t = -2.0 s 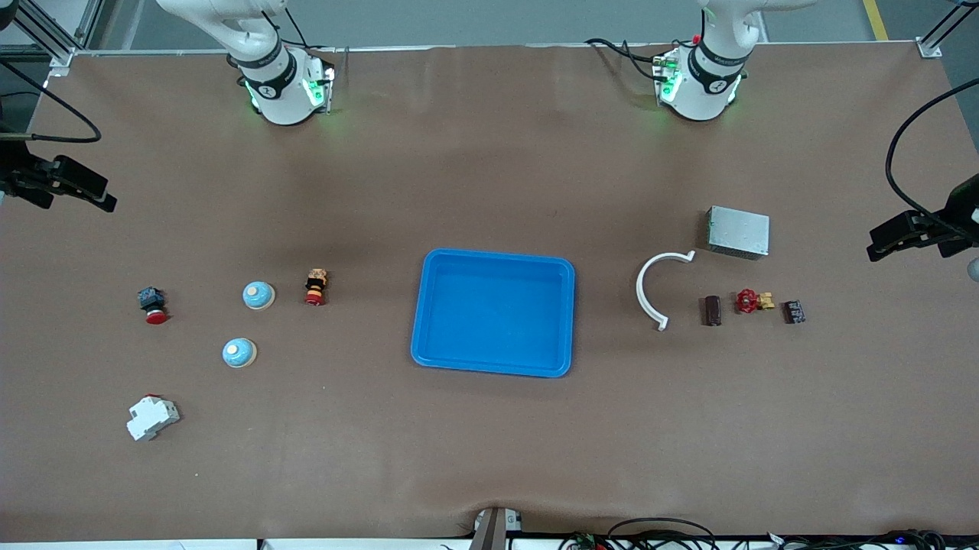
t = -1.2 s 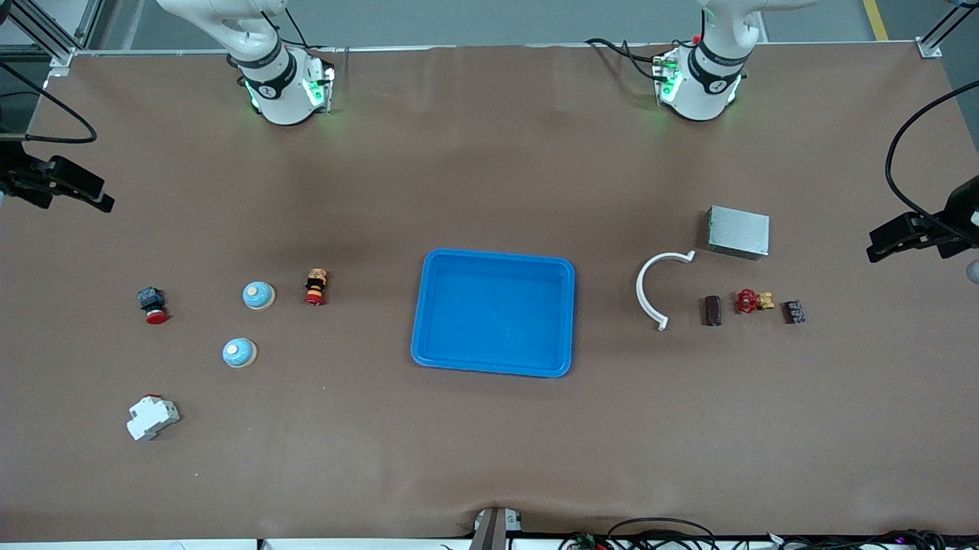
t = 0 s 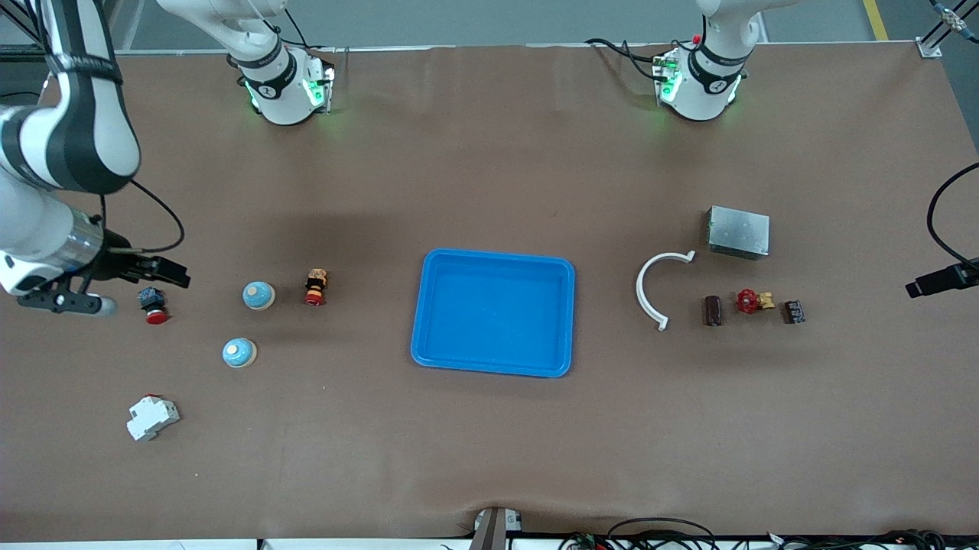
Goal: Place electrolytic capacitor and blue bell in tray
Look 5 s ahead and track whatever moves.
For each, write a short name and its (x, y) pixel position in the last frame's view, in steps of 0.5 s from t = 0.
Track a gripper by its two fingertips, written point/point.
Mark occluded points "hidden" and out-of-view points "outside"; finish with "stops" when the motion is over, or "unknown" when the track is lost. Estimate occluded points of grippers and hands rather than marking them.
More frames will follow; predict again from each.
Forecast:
light blue bell: (239, 353) (239, 353) (239, 353) (239, 353) (239, 353) (237, 353) (268, 346) (347, 318) (417, 287) (451, 279) (457, 282)
robot's left gripper: (912, 292)/(962, 278) (874, 294)/(925, 284) (849, 310)/(897, 301) (830, 319)/(876, 311) (800, 313)/(842, 304) (792, 313)/(832, 304) (786, 320)/(825, 311) (779, 319)/(817, 310) (780, 317)/(816, 308) (792, 314)/(805, 310) (799, 318)/(812, 314)
robot's right gripper: (138, 277)/(184, 282) (180, 317)/(222, 321) (203, 339)/(243, 342) (212, 348)/(251, 351) (211, 351)/(250, 354) (220, 354)/(246, 356) (247, 349)/(273, 352) (341, 310)/(366, 321) (404, 277)/(426, 291) (439, 269)/(460, 285) (444, 275)/(464, 291)

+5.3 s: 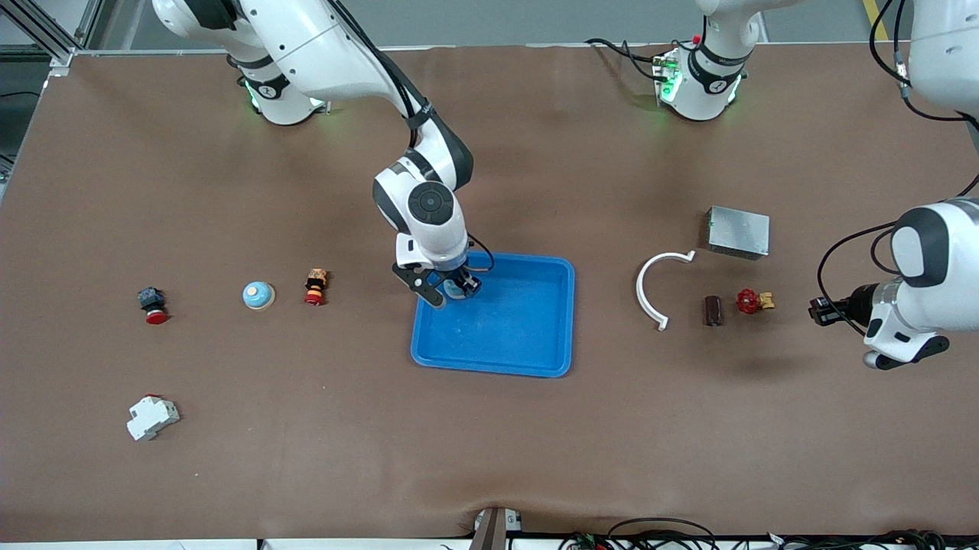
short black electrolytic capacitor: (818, 310) (741, 307) (666, 305) (614, 313) (573, 304) hidden hidden hidden hidden hidden hidden
robot's left gripper: (813, 313)/(827, 308) (762, 312)/(776, 304) (658, 302)/(671, 292) (618, 305)/(630, 295) (584, 295)/(596, 284) (552, 288)/(562, 278) (534, 292)/(544, 282) (532, 295)/(542, 285) (532, 295)/(542, 286) (523, 305)/(548, 281) (543, 304)/(577, 276)
robot's right gripper: (446, 275)/(466, 291) (452, 276)/(472, 291) (452, 278)/(472, 293) (439, 280)/(472, 302) (347, 299)/(389, 317) (269, 310)/(311, 317) (232, 306)/(273, 309) (216, 299)/(257, 302) (222, 296)/(260, 299) (228, 300)/(266, 302) (232, 298)/(269, 300)

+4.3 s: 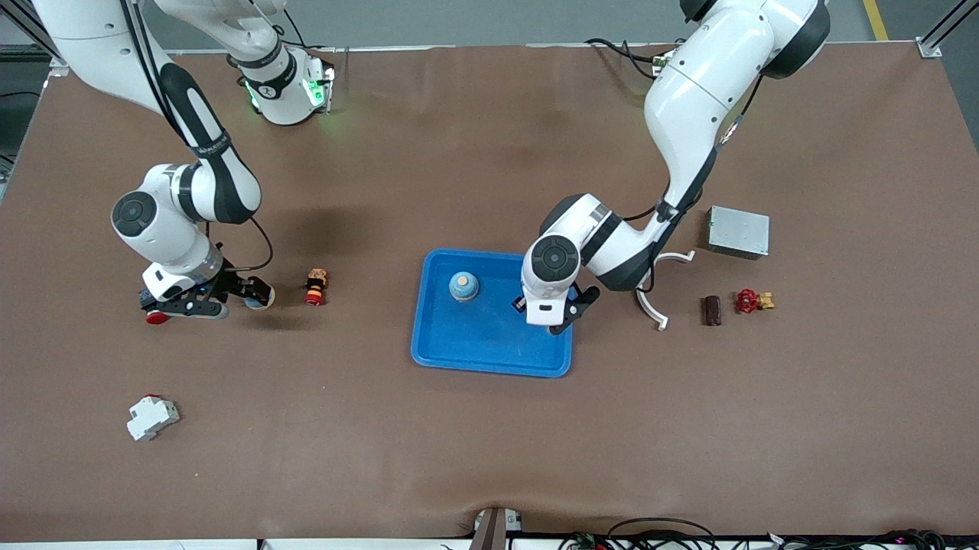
light blue bell: (259, 295) (259, 295) (259, 295) (259, 295) (263, 292) (281, 288) (347, 289) (415, 303) (432, 318) (446, 330) (450, 332)
robot's left gripper: (529, 299)/(545, 283) (524, 308)/(554, 280) (584, 305)/(623, 278) (688, 272)/(739, 257) (771, 246)/(825, 241) (770, 267)/(818, 265) (737, 286)/(779, 286) (707, 302)/(748, 305) (698, 308)/(737, 311) (694, 309)/(732, 311) (696, 310)/(725, 310)
robot's right gripper: (225, 299)/(263, 301) (230, 299)/(268, 301) (233, 296)/(271, 298) (242, 296)/(268, 297) (249, 295)/(274, 296) (256, 286)/(285, 289) (336, 279)/(365, 287) (406, 297)/(432, 309) (424, 316)/(448, 329) (433, 322)/(457, 335) (433, 323)/(457, 336)

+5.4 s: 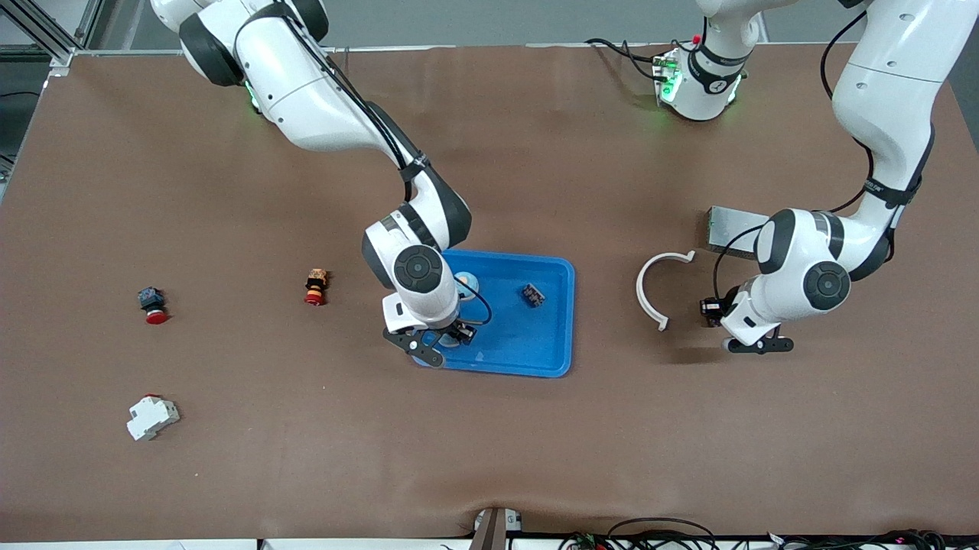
dark brown electrolytic capacitor: (711, 310) (692, 315) (673, 320) (654, 326) (612, 336) (569, 347) (536, 348) (531, 340) (536, 338) stops
robot's left gripper: (706, 312)/(719, 312) (706, 318)/(719, 316) (697, 321)/(711, 318) (651, 327)/(664, 321) (600, 343)/(612, 336) (555, 355)/(566, 348) (528, 354)/(539, 346) (527, 343)/(536, 335) (530, 341)/(540, 333) (536, 343)/(545, 335) (530, 351)/(550, 334)
robot's right gripper: (436, 325)/(460, 338) (437, 328)/(460, 340) (440, 328)/(463, 340) (441, 329)/(464, 342) (437, 329)/(467, 345) (433, 328)/(468, 346) (428, 323)/(464, 342) (394, 317)/(435, 334) (313, 323)/(359, 333) (220, 316)/(270, 319) (136, 293)/(190, 291)

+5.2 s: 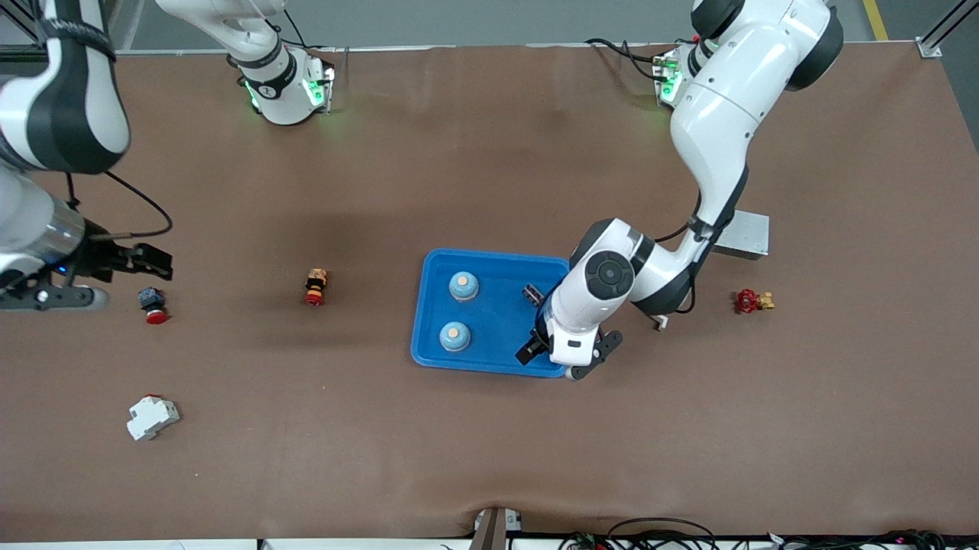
robot's left gripper: (525, 357)/(552, 334) (537, 347)/(570, 319) (600, 302)/(643, 278) (704, 240)/(758, 228) (784, 197)/(840, 196) (770, 205)/(821, 206) (766, 210)/(817, 211) (787, 228)/(841, 230) (827, 242)/(886, 244) (827, 242)/(886, 245) (836, 243)/(896, 245)
robot's right gripper: (112, 276)/(167, 275) (61, 225)/(119, 226) (57, 194)/(116, 193) (58, 183)/(117, 183) (49, 177)/(109, 178) (45, 173)/(104, 178) stops

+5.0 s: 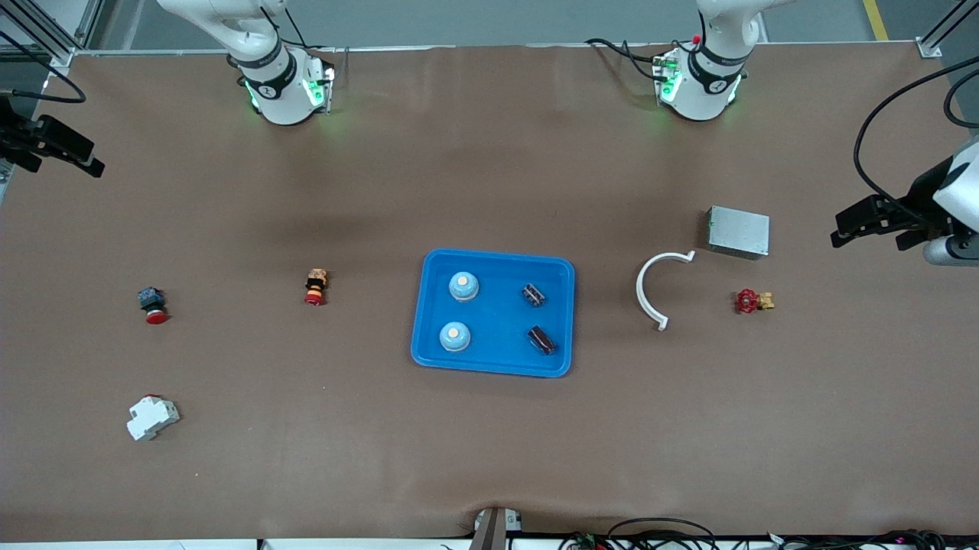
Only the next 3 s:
robot's left gripper: (835, 243)/(895, 245) (844, 244)/(905, 245) (846, 242)/(907, 243) (854, 229)/(917, 229) (862, 218)/(924, 215) stops

